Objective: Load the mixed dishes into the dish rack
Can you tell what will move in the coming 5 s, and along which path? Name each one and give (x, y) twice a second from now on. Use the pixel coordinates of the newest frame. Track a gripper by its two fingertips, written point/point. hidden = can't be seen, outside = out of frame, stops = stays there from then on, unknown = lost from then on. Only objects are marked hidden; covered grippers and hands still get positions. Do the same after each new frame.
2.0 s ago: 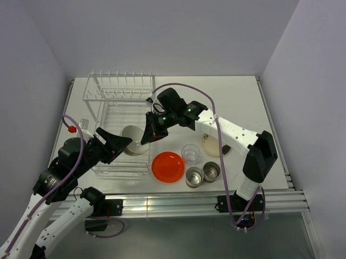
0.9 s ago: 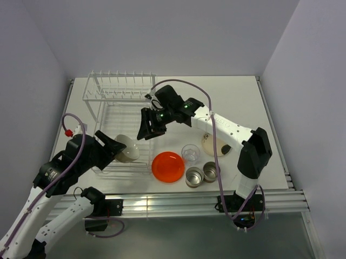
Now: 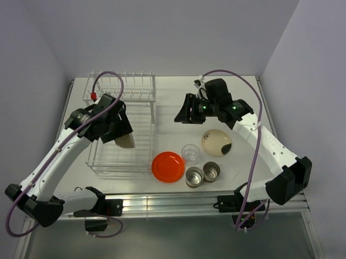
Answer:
beige bowl: (124, 137) (120, 140) (115, 138) (111, 141) (110, 143) (110, 145) (111, 147) stops
robot's left gripper: (115, 137)/(130, 131) (110, 137)/(126, 134) (107, 134)/(123, 133) (103, 137)/(118, 137) (103, 138)/(117, 139) (104, 139)/(117, 140) (107, 143)/(124, 144) (112, 147)/(130, 149) (116, 152)/(134, 153) (122, 151)/(140, 151) (132, 141)/(152, 137)
robot's right gripper: (175, 120)/(182, 121) (182, 122)/(189, 124) (184, 124)/(191, 126) (186, 127)/(193, 129) (187, 129)/(194, 130) (187, 129)/(194, 130) (187, 129)/(194, 130) (187, 129)/(194, 131) (187, 130)/(194, 132) (189, 132)/(195, 133) (197, 140)/(203, 141)

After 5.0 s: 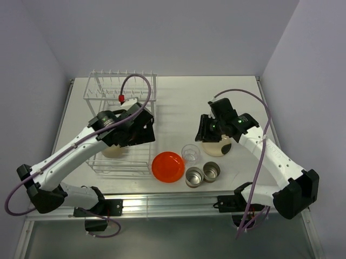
clear glass: (190, 154) (190, 154) (190, 154) (186, 142) (181, 129) (169, 131) (165, 126) (164, 118) (166, 119) (165, 124) (165, 126)
robot's left gripper: (132, 142)/(151, 138) (141, 133)/(160, 127) (140, 130)/(157, 123) (143, 131)/(160, 125) (154, 134)/(168, 128) (151, 128)/(161, 121) (152, 127)/(161, 120) (161, 129)/(166, 123) (161, 129)/(165, 124) (159, 126)/(163, 121) (158, 124)/(162, 120)
robot's right gripper: (196, 140)/(202, 140) (200, 150)/(205, 150) (197, 154)/(201, 155) (199, 154)/(199, 154) (192, 131)/(192, 131) (178, 136)/(178, 136) (174, 129)/(174, 129) (170, 124)/(170, 124) (172, 125)/(172, 125) (171, 130)/(171, 130) (171, 132)/(171, 132)

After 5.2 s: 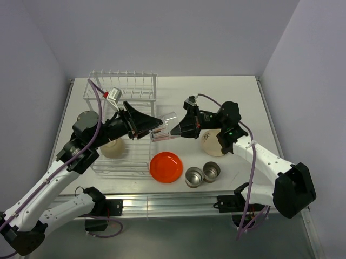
clear glass: (164, 127) (164, 126) (165, 126) (154, 130) (138, 138) (133, 140) (133, 138) (134, 136) (134, 135) (134, 133) (135, 131)
robot's left gripper: (158, 125)/(161, 120) (157, 127)/(160, 121) (159, 126)/(161, 121) (147, 133)/(152, 126) (128, 146)/(139, 136) (121, 139)/(133, 130) (126, 137)/(139, 130) (126, 137)/(139, 130) (127, 134)/(140, 127) (126, 134)/(140, 127) (127, 134)/(142, 126)
robot's right gripper: (171, 132)/(171, 132) (170, 131)/(170, 131) (170, 131)/(170, 131) (172, 123)/(174, 130) (182, 132)/(186, 137) (184, 135)/(188, 140) (186, 136)/(190, 140) (192, 141)/(197, 144) (193, 151)/(199, 152) (191, 155)/(197, 156) (191, 156)/(196, 157)

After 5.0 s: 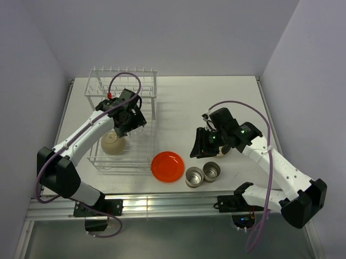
cream and brown metal cup: (194, 178) (194, 178) (194, 178) (194, 178) (193, 177) (191, 173) (187, 165) (180, 147) (178, 141) (176, 136) (176, 135)
robot's left gripper: (127, 134)/(142, 126) (129, 136)/(143, 127) (134, 137)/(147, 127) (138, 139)/(151, 129) (136, 141)/(148, 131) (132, 143)/(144, 132) (134, 139)/(146, 129) (161, 136)/(171, 129) (173, 128)/(176, 125) (174, 132)/(175, 131) (171, 135)/(168, 136)
robot's right gripper: (191, 156)/(196, 157) (195, 165)/(201, 165) (202, 176)/(207, 176) (201, 181)/(206, 182) (196, 181)/(201, 183) (197, 180)/(199, 181) (196, 173)/(196, 173) (190, 150)/(190, 150) (187, 143)/(187, 143) (186, 140)/(186, 140) (185, 138)/(185, 138)

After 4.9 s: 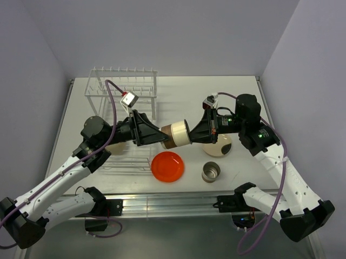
cream and brown metal cup: (176, 135) (176, 134) (163, 128) (141, 131) (129, 142) (132, 131) (134, 133) (136, 137) (139, 137) (138, 141) (136, 144)
robot's left gripper: (171, 135)/(168, 136) (170, 134)/(168, 134) (166, 133)/(167, 131) (129, 140)/(136, 129) (122, 149)/(129, 135) (126, 137)/(133, 123) (127, 140)/(135, 127) (129, 143)/(138, 131) (132, 143)/(142, 131) (130, 147)/(140, 136) (129, 148)/(138, 137)
robot's right gripper: (185, 138)/(185, 138) (185, 138)/(185, 138) (184, 126)/(187, 136) (203, 118)/(215, 127) (211, 124)/(225, 131) (212, 125)/(226, 132) (212, 127)/(226, 134) stops

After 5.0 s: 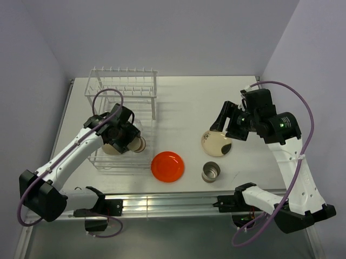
clear glass: (135, 127) (135, 125) (135, 121) (135, 119) (135, 119) (135, 119) (135, 119) (135, 119) hidden hidden hidden
white and brown metal cup: (211, 172) (211, 172) (211, 172) (211, 172) (211, 172) (211, 172) (211, 168) (204, 154) (182, 143) (175, 136) (172, 128)
robot's left gripper: (129, 148)/(138, 137) (129, 148)/(139, 138) (130, 142)/(140, 132) (129, 142)/(140, 131) (128, 143)/(141, 128) (130, 145)/(142, 129) (131, 143)/(140, 128) (145, 134)/(154, 119) (162, 124)/(169, 114) (170, 128)/(172, 121) (171, 132)/(170, 128)
robot's right gripper: (211, 128)/(226, 134) (211, 135)/(225, 141) (212, 138)/(226, 144) (213, 147)/(228, 153) (215, 154)/(230, 159) (214, 167)/(228, 173) (215, 174)/(218, 176) (214, 152)/(214, 152) (188, 149)/(188, 149) (180, 142)/(180, 142) (176, 134)/(176, 134)

